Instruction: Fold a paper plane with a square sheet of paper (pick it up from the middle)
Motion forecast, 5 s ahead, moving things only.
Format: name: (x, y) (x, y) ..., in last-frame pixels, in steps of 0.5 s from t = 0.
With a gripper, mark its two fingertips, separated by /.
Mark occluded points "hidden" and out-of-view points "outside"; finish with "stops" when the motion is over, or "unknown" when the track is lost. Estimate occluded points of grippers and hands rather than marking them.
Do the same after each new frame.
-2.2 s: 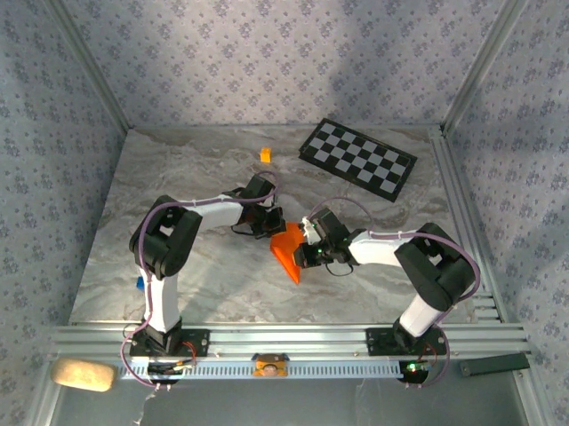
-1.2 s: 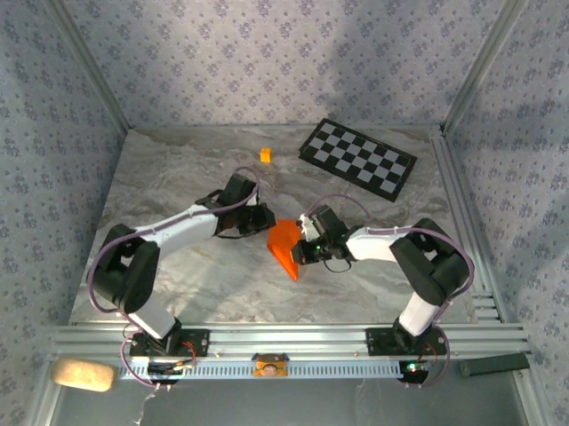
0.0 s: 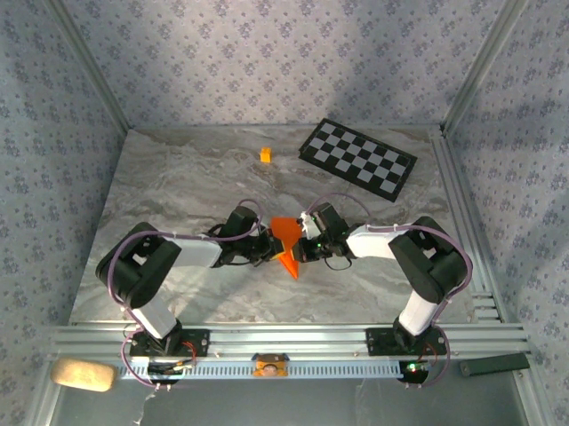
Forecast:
robot's right gripper: (294, 255)/(294, 255) (293, 255)/(294, 255) (295, 250)/(303, 250) (288, 260)/(289, 260) (283, 266)/(284, 266) (287, 272)/(288, 272) (291, 276)/(293, 276) (301, 273)/(301, 273) (286, 264)/(286, 264) (292, 268)/(292, 268) (295, 267)/(295, 267)

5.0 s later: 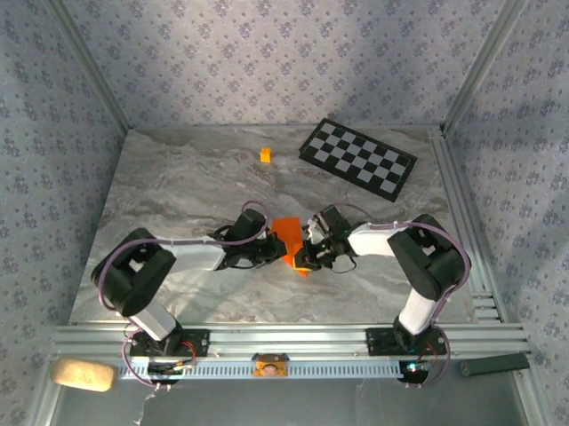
robot's left gripper: (286, 253)/(287, 253) (288, 256)/(289, 256) (274, 245)/(274, 245) (268, 234)/(270, 233) (276, 248)/(277, 248) stops
robot's right gripper: (295, 267)/(295, 267) (295, 267)/(296, 267) (295, 266)/(295, 266) (295, 265)/(295, 266) (295, 265)/(296, 266) (289, 257)/(289, 257) (284, 261)/(284, 261) (298, 270)/(298, 270) (288, 257)/(289, 257) (308, 275)/(309, 275) (297, 258)/(298, 258)

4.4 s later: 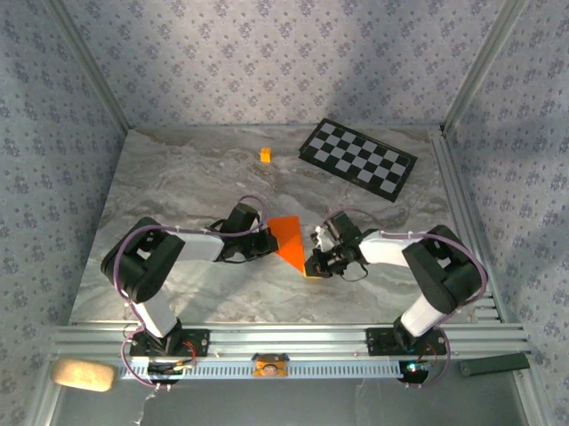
robot's left gripper: (277, 247)/(277, 247) (278, 247)/(278, 247) (279, 238)/(279, 237) (286, 254)/(286, 254) (271, 244)/(271, 243) (262, 233)/(265, 232) (251, 232)/(261, 227) (248, 231)/(261, 225) (249, 233)/(261, 227) (252, 239)/(263, 232) (256, 239)/(267, 231)
robot's right gripper: (305, 274)/(305, 274) (299, 257)/(300, 257) (299, 263)/(299, 263) (299, 263)/(300, 263) (299, 262)/(300, 263) (305, 252)/(307, 252) (311, 242)/(325, 243) (310, 248)/(323, 250) (303, 246)/(314, 247) (301, 246)/(305, 247) (301, 245)/(301, 245)

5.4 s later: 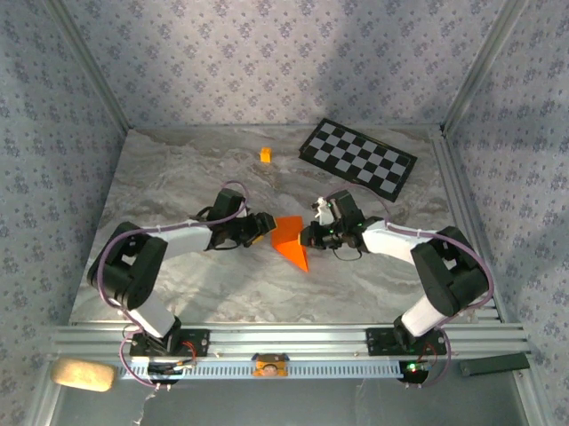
orange paper sheet: (289, 241) (289, 240) (290, 240) (290, 240) (286, 240) (283, 240) (281, 239) stops
robot's left gripper: (264, 236)/(275, 227) (268, 238)/(277, 231) (275, 234)/(280, 229) (278, 229)/(278, 229) (273, 229)/(273, 229) (272, 231)/(272, 231) (272, 232)/(272, 232) (271, 232)/(272, 232) (271, 231)/(272, 230) (270, 232)/(272, 230) (260, 236)/(272, 225)
robot's right gripper: (299, 241)/(299, 241) (300, 239)/(300, 239) (303, 242)/(303, 242) (304, 241)/(307, 242) (308, 239)/(320, 238) (289, 264)/(299, 253) (289, 264)/(298, 254) (293, 260)/(297, 256) (294, 260)/(298, 257) stops

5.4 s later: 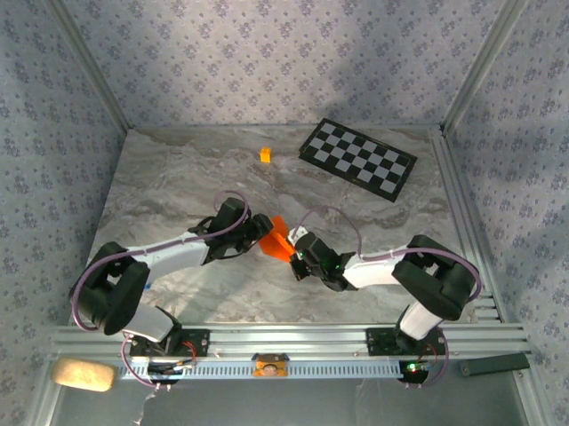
robot's left gripper: (258, 237)/(270, 226) (261, 233)/(265, 229) (270, 232)/(271, 232) (275, 233)/(275, 232) (275, 234)/(275, 234) (274, 235)/(274, 235) (272, 234)/(274, 232) (264, 233)/(265, 232) (269, 234)/(270, 233) (273, 234)/(274, 233) (275, 234)/(276, 233)

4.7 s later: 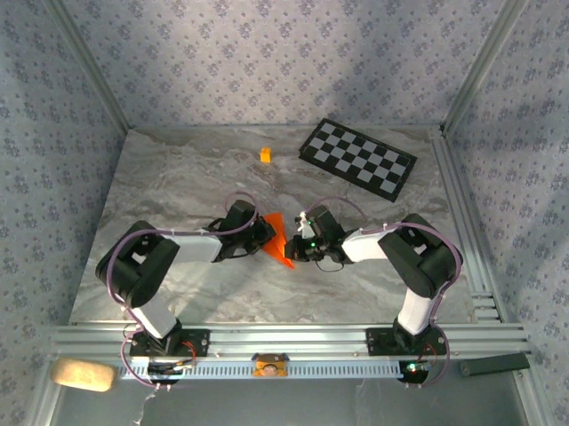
robot's right gripper: (285, 254)/(285, 254) (284, 253)/(285, 254) (284, 254)/(285, 254) (284, 254)/(285, 254) (284, 254)/(285, 254) (284, 253)/(286, 254) (293, 250)/(298, 252) (287, 250)/(292, 252) (286, 254)/(287, 254) (287, 259)/(288, 259) (288, 263)/(289, 263)

